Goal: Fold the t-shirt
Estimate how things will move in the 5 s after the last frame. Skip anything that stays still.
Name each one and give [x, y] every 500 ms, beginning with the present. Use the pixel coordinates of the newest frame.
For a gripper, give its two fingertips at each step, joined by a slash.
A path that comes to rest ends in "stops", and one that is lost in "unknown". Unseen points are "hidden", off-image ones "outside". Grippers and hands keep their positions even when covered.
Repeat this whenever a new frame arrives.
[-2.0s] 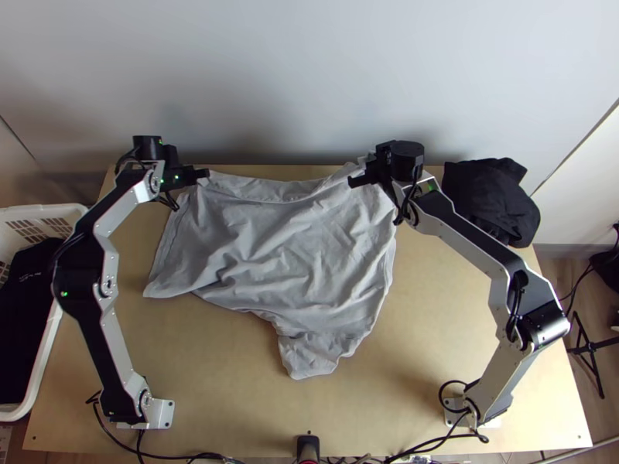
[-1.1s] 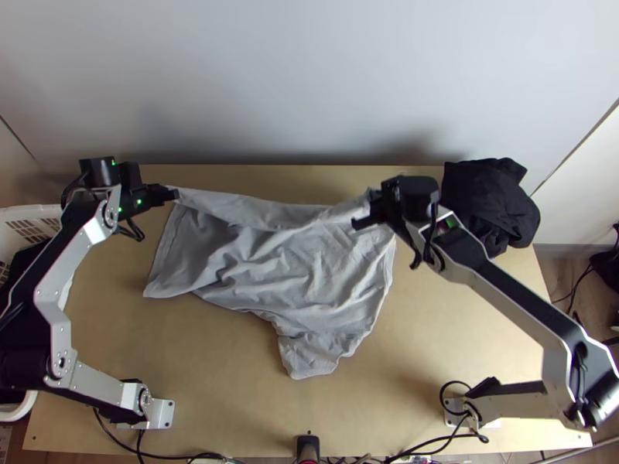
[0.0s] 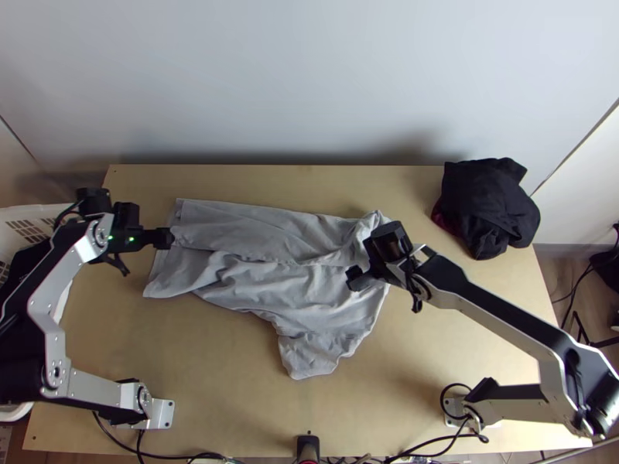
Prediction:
light grey t-shirt: [285, 273] [285, 273] [285, 273] [285, 273] [285, 272] [284, 270] [282, 267] [270, 255] [273, 250] [278, 246] [284, 243]
robot's left gripper: [147, 241]/[175, 241] [141, 276]/[169, 276] [130, 290]/[158, 289] [133, 288]/[160, 287] [136, 288]/[163, 287] [157, 295]/[161, 295] [150, 286]/[150, 286] [139, 253]/[139, 253] [139, 225]/[139, 225] [152, 225]/[152, 225] [156, 217]/[159, 215]
robot's right gripper: [348, 269]/[377, 252] [343, 309]/[375, 294] [342, 372]/[371, 357] [325, 371]/[353, 359] [309, 365]/[337, 355] [316, 356]/[317, 355] [317, 330]/[317, 330] [323, 263]/[323, 263] [346, 219]/[346, 219] [361, 216]/[361, 216] [371, 228]/[371, 228]

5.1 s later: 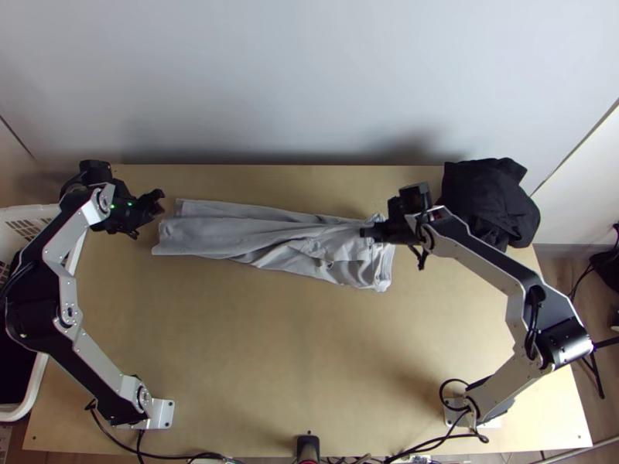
light grey t-shirt: [285, 243] [285, 243] [285, 243] [285, 243] [278, 245] [259, 252] [247, 257] [267, 254] [288, 251] [298, 249] [300, 250]
robot's left gripper: [154, 221]/[168, 211] [153, 227]/[176, 212] [156, 236]/[178, 223] [169, 238]/[190, 226] [188, 237]/[194, 232] [163, 247]/[164, 246] [138, 257]/[139, 256] [200, 228]/[201, 228] [281, 229]/[282, 229] [324, 235]/[331, 233] [321, 227]/[345, 215]
robot's right gripper: [369, 233]/[370, 233] [362, 230]/[391, 229] [382, 202]/[415, 202] [393, 197]/[429, 200] [400, 196]/[436, 201] [397, 207]/[433, 210] [389, 221]/[423, 223] [401, 232]/[435, 236] [410, 243]/[443, 248] [418, 257]/[450, 262] [421, 266]/[452, 271]

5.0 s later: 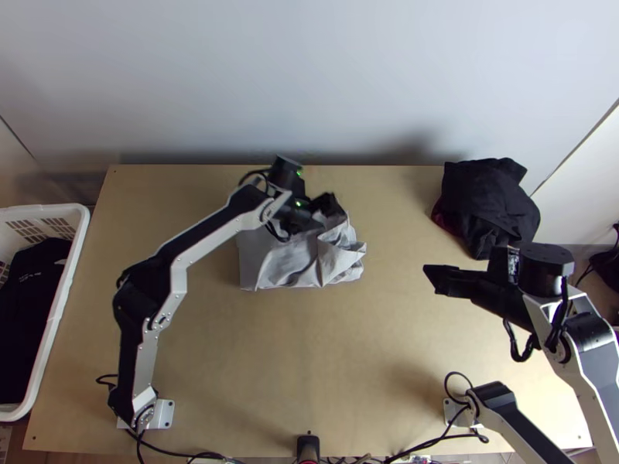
light grey t-shirt: [300, 250] [300, 250] [300, 250] [300, 250] [300, 250] [298, 249] [288, 242] [289, 224] [318, 183] [398, 124] [476, 135]
robot's left gripper: [321, 227]/[345, 215] [259, 193]/[287, 186] [172, 226]/[205, 228] [125, 252]/[161, 250] [98, 255]/[138, 250] [83, 249]/[124, 242] [79, 244]/[120, 238] [70, 252]/[110, 245] [66, 254]/[105, 247] [80, 252]/[117, 245] [100, 247]/[135, 242]
robot's right gripper: [421, 266]/[452, 271] [413, 267]/[442, 270] [396, 277]/[421, 288] [353, 291]/[379, 298] [324, 285]/[351, 290] [307, 263]/[333, 270] [291, 240]/[316, 248] [305, 228]/[308, 229] [312, 179]/[316, 179] [413, 110]/[417, 112] [479, 132]/[483, 134]

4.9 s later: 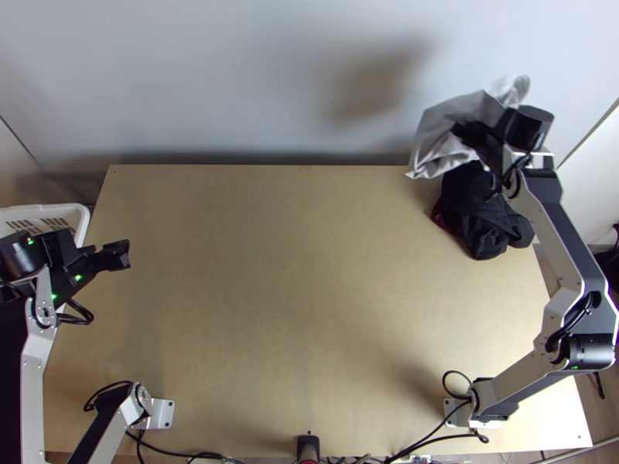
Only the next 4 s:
light grey t-shirt: [467, 128] [500, 160] [508, 178] [505, 185] [506, 189] stops
robot's left gripper: [97, 249]/[132, 243] [107, 244]/[141, 239] [108, 244]/[142, 240] [105, 248]/[140, 245] [102, 251]/[138, 248] [104, 242]/[138, 237] [99, 229]/[135, 227] [125, 255]/[161, 257] [144, 283]/[178, 287]
robot's right gripper: [470, 123]/[474, 125] [520, 159]/[524, 160] [522, 195]/[527, 196] [496, 211]/[525, 215] [496, 218]/[535, 221] [499, 224]/[544, 229] [504, 239]/[549, 244] [468, 265]/[512, 261] [446, 281]/[485, 277]

